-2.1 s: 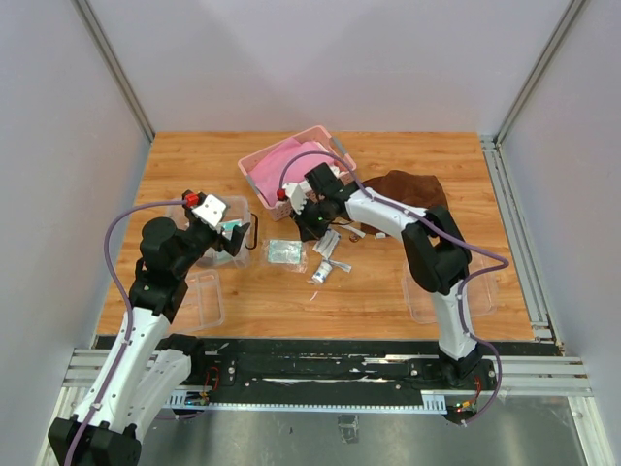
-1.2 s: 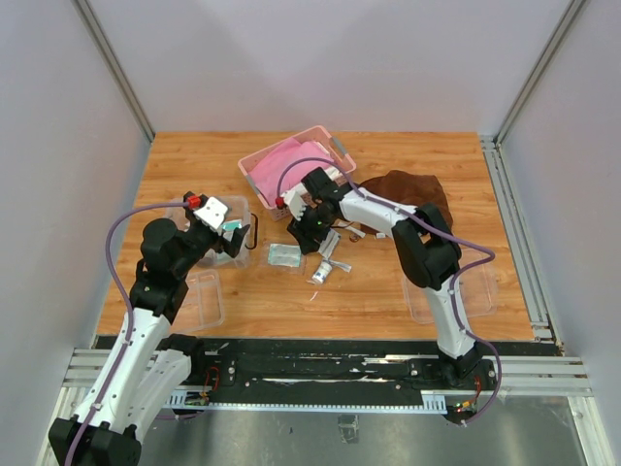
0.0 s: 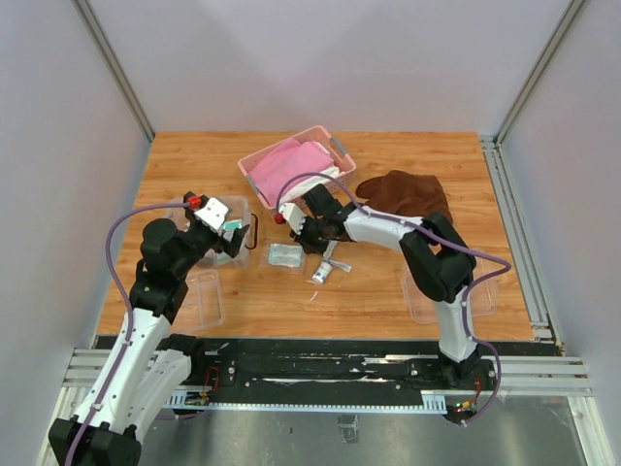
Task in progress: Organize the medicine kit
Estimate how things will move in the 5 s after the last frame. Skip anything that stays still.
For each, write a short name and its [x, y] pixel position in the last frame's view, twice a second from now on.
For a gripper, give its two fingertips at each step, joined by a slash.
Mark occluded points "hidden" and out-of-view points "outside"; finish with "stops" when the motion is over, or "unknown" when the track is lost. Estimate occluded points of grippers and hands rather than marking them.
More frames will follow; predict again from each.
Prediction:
clear bag with teal packet: [285, 256] [285, 256] [284, 256] [284, 256] [283, 257] [286, 241] [290, 254] [290, 268] [293, 270] [294, 269] [294, 265]
left gripper: [236, 254]/[249, 225] [236, 256]/[250, 227] [236, 257]/[250, 227] [236, 257]/[250, 227] [236, 257]/[250, 227] [239, 261]/[255, 233] [264, 258]/[263, 228] [280, 260]/[276, 238] [282, 259]/[280, 250] stops
right gripper: [305, 251]/[317, 252] [300, 250]/[317, 250] [297, 252]/[315, 254] [294, 255]/[310, 261] [299, 254]/[306, 256] [302, 233]/[308, 237] [309, 247]/[313, 251] [312, 261]/[316, 265] [313, 261]/[317, 265] [314, 260]/[318, 265] [314, 256]/[317, 264]

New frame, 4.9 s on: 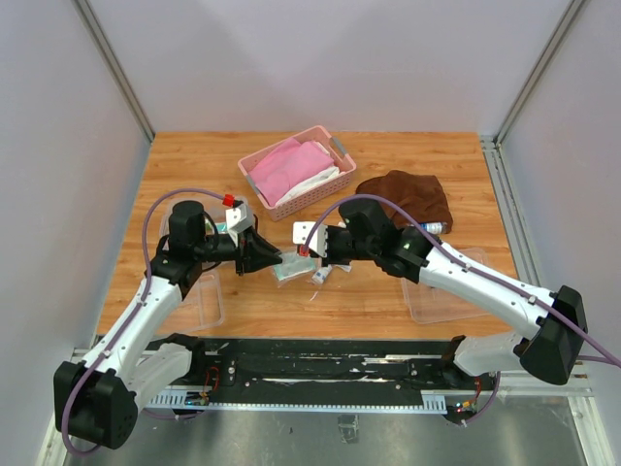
clear bag with teal packet: [294, 267] [269, 237] [229, 205] [217, 211] [220, 230] [223, 233] hidden hidden hidden hidden hidden
left gripper: [282, 261]/[281, 254] [257, 243]/[259, 233] [218, 226]/[224, 211] [208, 232]/[214, 219] [212, 245]/[220, 232] [215, 245]/[223, 234] [219, 249]/[228, 237] [223, 252]/[233, 241] [228, 255]/[239, 240] [232, 255]/[247, 233] [236, 255]/[254, 226]
right gripper: [314, 259]/[318, 264] [313, 249]/[314, 264] [314, 248]/[313, 263] [314, 248]/[313, 263] [314, 248]/[313, 263] [314, 248]/[313, 263] [315, 248]/[314, 264] [315, 248]/[314, 264] [319, 246]/[324, 263] [328, 240]/[346, 259] [337, 234]/[369, 255]

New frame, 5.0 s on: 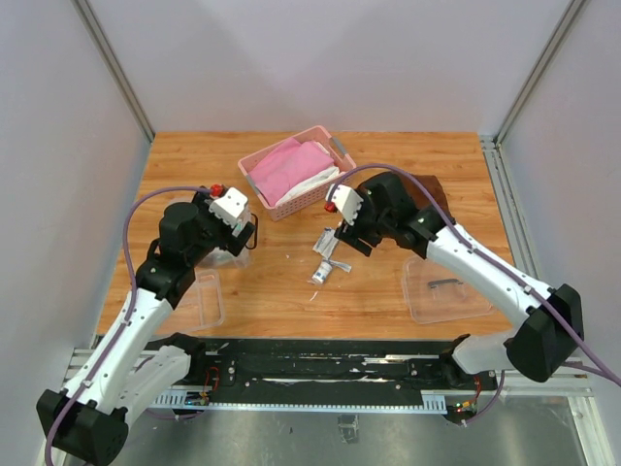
clear divided tray: [188, 303] [188, 303] [188, 303] [191, 305] [194, 307] [215, 311] [257, 315] [275, 315] [283, 314] stops
left gripper: [236, 255]/[254, 226] [226, 277]/[251, 253] [201, 311]/[240, 300] [208, 313]/[236, 302] [215, 314]/[232, 304] [238, 313]/[247, 304] [282, 310]/[289, 302] [301, 307]/[315, 302] [302, 299]/[332, 300] [319, 289]/[347, 267] [315, 284]/[340, 268]
right gripper: [337, 234]/[369, 255] [372, 232]/[397, 261] [386, 245]/[409, 276] [387, 247]/[410, 278] [388, 249]/[411, 279] [388, 250]/[411, 281] [388, 250]/[411, 280] [388, 248]/[411, 278] [388, 244]/[412, 274] [394, 242]/[416, 273] [394, 242]/[417, 273]

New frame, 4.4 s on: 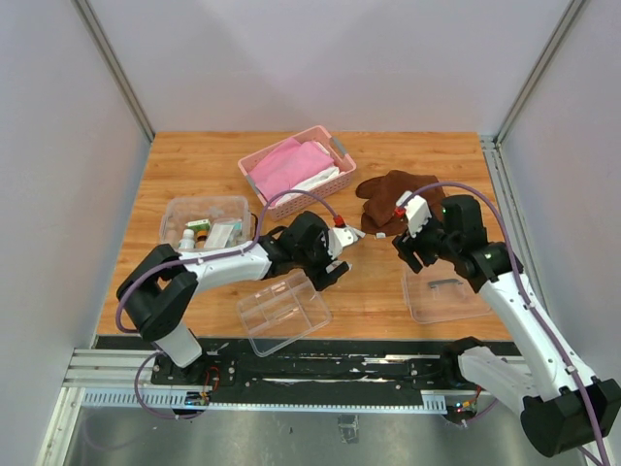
left gripper: [319, 289]/[348, 267] [315, 284]/[341, 268] [312, 279]/[333, 269] [299, 287]/[315, 279] [291, 302]/[304, 293] [300, 309]/[314, 300] [304, 309]/[317, 300] [302, 310]/[318, 300] [297, 291]/[315, 290] [292, 271]/[312, 279] [286, 260]/[306, 268]

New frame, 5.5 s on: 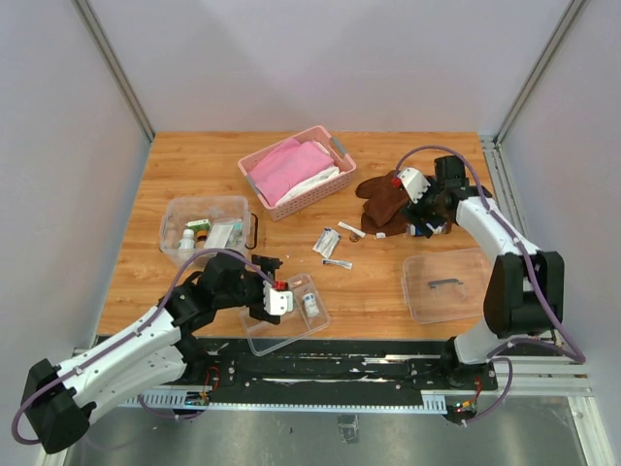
clear divided tray: [283, 315] [283, 315] [283, 315] [283, 315] [283, 315] [283, 315] [283, 315] [283, 315] [284, 314] [286, 306] [288, 299]
white bottle with blue label: [429, 228] [429, 228] [429, 232] [416, 235] [379, 226] hidden hidden hidden hidden hidden [285, 308]
left gripper: [277, 320]/[281, 262] [274, 323]/[274, 264] [278, 317]/[272, 259] [267, 304]/[269, 260] [237, 269]/[259, 251] [220, 229]/[243, 208] [209, 203]/[232, 180] [212, 208]/[234, 186] [214, 212]/[236, 188] stops
right gripper: [406, 215]/[428, 237] [409, 220]/[428, 235] [414, 233]/[430, 243] [406, 234]/[419, 241] [366, 237]/[379, 245] [311, 291]/[323, 297] [268, 331]/[279, 335] [260, 336]/[271, 337] [261, 339]/[272, 339] [264, 328]/[277, 330] [268, 316]/[282, 320]

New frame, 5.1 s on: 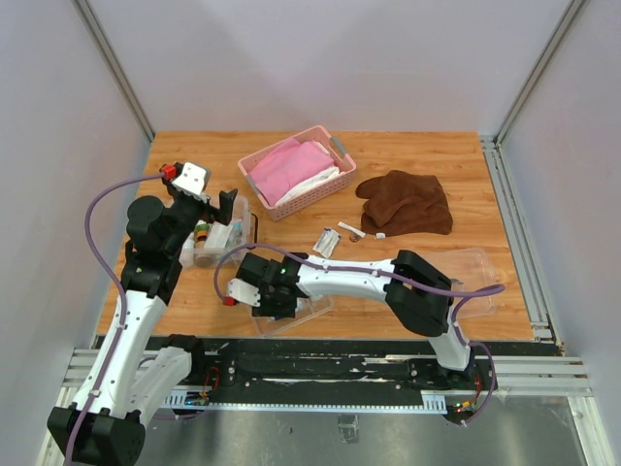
right gripper: [269, 315]/[282, 318] [262, 311]/[288, 315] [259, 303]/[294, 309] [289, 257]/[321, 272] [336, 201]/[358, 230] [350, 200]/[368, 230] [349, 214]/[363, 240] [347, 228]/[358, 250] [343, 228]/[354, 247] [343, 229]/[351, 242] [325, 243]/[331, 251]

